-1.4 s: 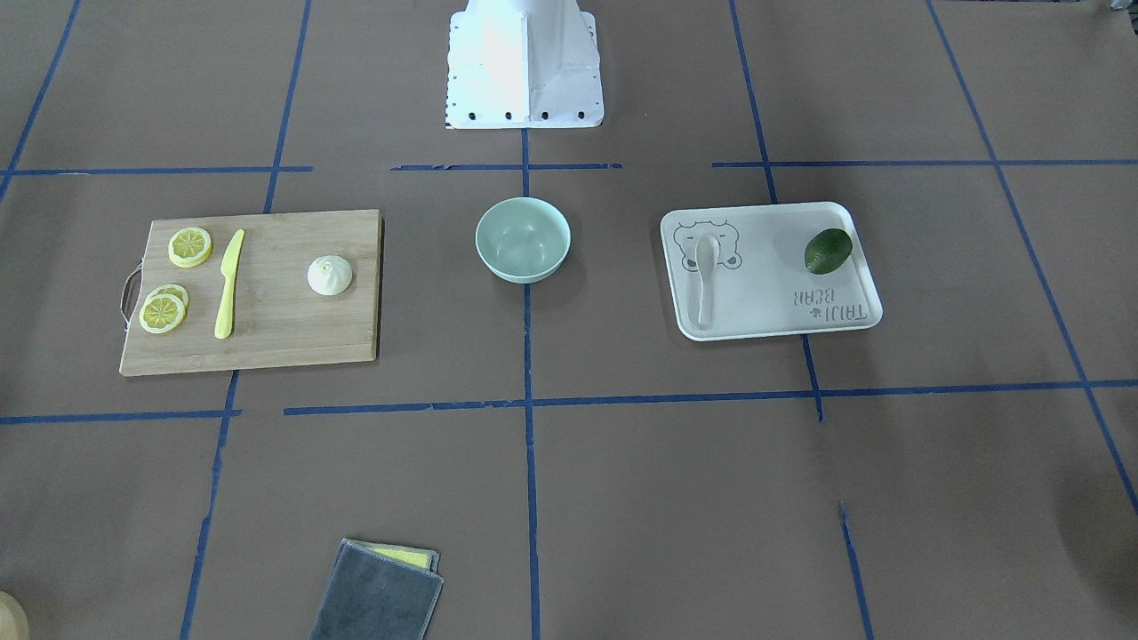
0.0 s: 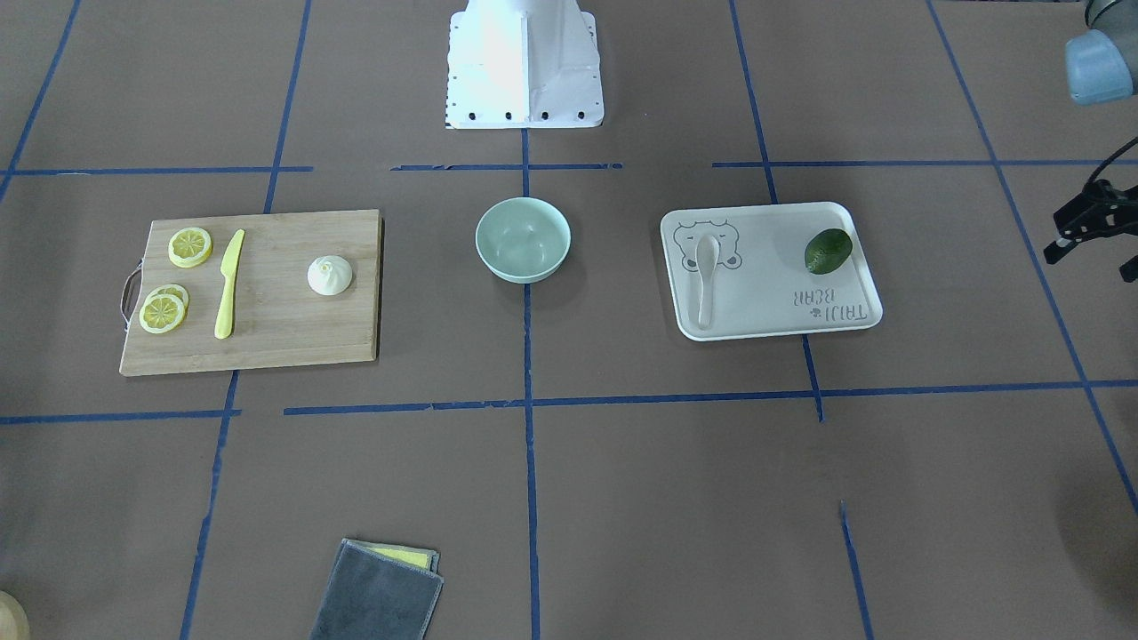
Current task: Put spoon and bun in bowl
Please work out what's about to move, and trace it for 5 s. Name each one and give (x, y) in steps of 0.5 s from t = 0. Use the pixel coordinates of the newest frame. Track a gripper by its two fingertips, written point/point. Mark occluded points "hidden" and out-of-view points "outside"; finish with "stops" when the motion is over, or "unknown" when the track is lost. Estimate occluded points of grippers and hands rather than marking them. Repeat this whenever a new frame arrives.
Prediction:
white spoon: (706, 277) (706, 277) (706, 277) (706, 277) (706, 277) (706, 277) (707, 277) (708, 277) (710, 277) (711, 276) (678, 276)
robot's left gripper: (1124, 274)/(1053, 257) (989, 277)/(926, 264) (876, 282)/(814, 276) (778, 284)/(719, 283) (738, 285)/(687, 286) (726, 285)/(686, 286) (717, 288)/(693, 289) (711, 289)/(698, 289) (714, 286)/(703, 287) (718, 283)/(706, 284) (669, 284)/(658, 285)
robot's right gripper: outside outside outside outside outside outside outside outside outside (26, 297)/outside (179, 298)/(109, 302)

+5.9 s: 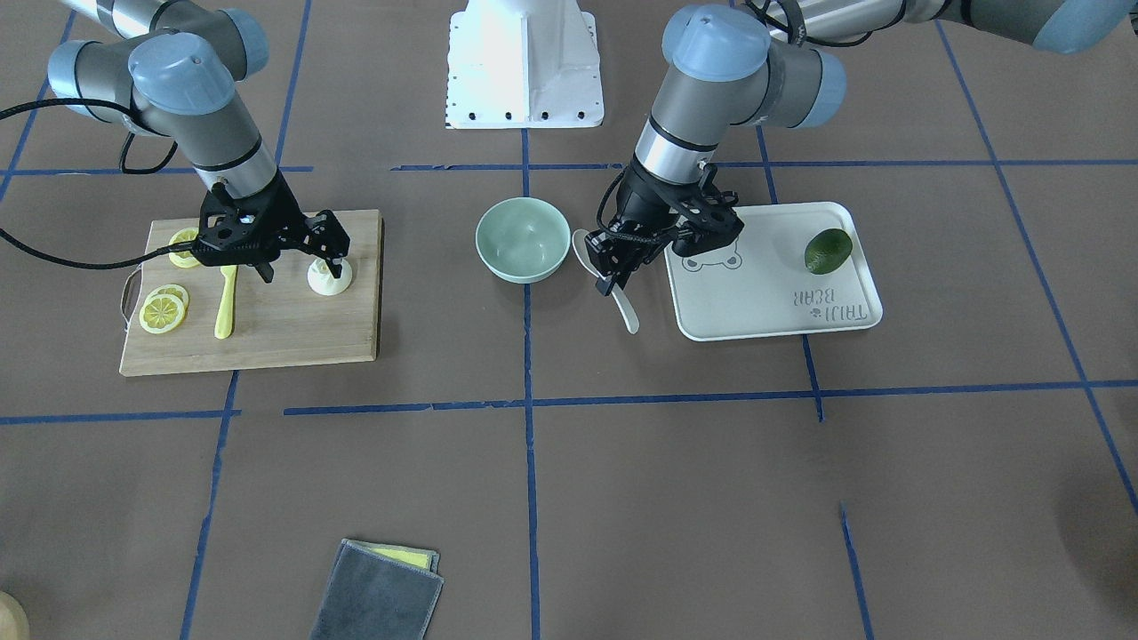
white spoon: (603, 277) (586, 276) (569, 275) (553, 274) (547, 273) (539, 268) (528, 260) stops
round white bun: (329, 274) (330, 273) (330, 273) (331, 272) (337, 274) (349, 274) (382, 268) (442, 253) (502, 238) (529, 231) (531, 230)
robot's left gripper: (616, 290)/(606, 293) (606, 297)/(597, 300) (593, 295)/(584, 299) (563, 287)/(554, 290) (552, 274)/(543, 277) (563, 256)/(529, 264) (598, 241)/(543, 246) (707, 272)/(641, 274) (834, 293)/(760, 292) (873, 303)/(796, 300) (937, 309)/(858, 304)
robot's right gripper: (334, 280)/(270, 285) (351, 272)/(291, 277) (332, 278)/(320, 280) (331, 273)/(324, 274) (335, 275)/(329, 276) (347, 275)/(341, 276) (376, 267)/(371, 268) (466, 247)/(460, 248) (526, 228)/(520, 229) (538, 221)/(507, 225) (509, 225)/(442, 231)

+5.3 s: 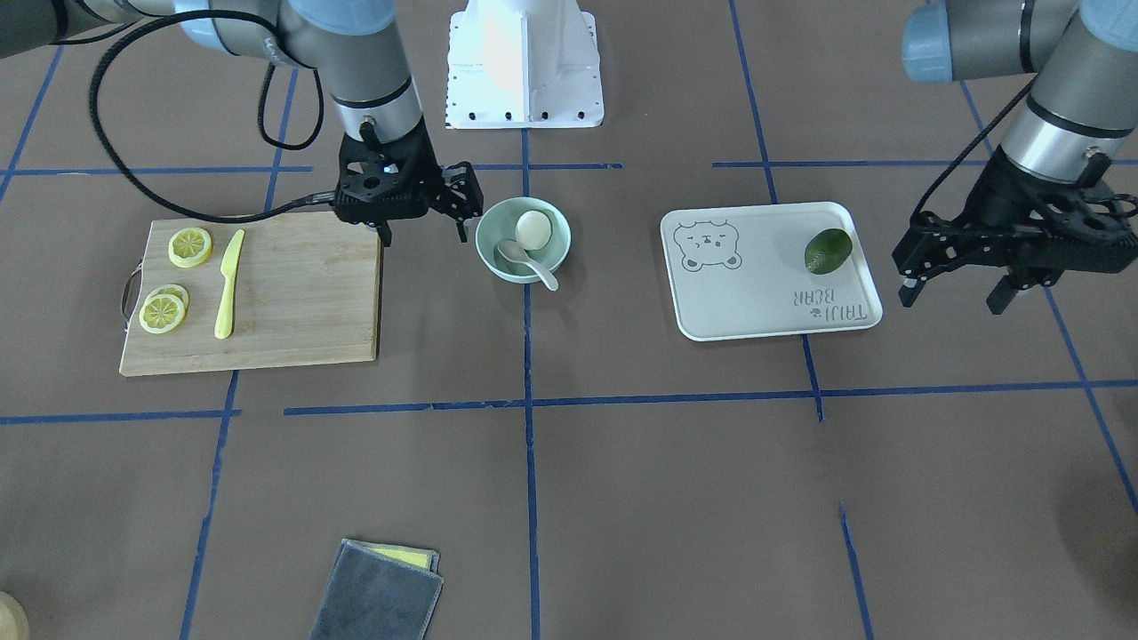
robot's left gripper: (1025, 310)/(941, 302) outside/(1108, 301) outside outside outside outside outside stops
robot's right gripper: (429, 248)/(356, 254) (259, 284)/(176, 297) (17, 287)/outside outside outside outside outside stops

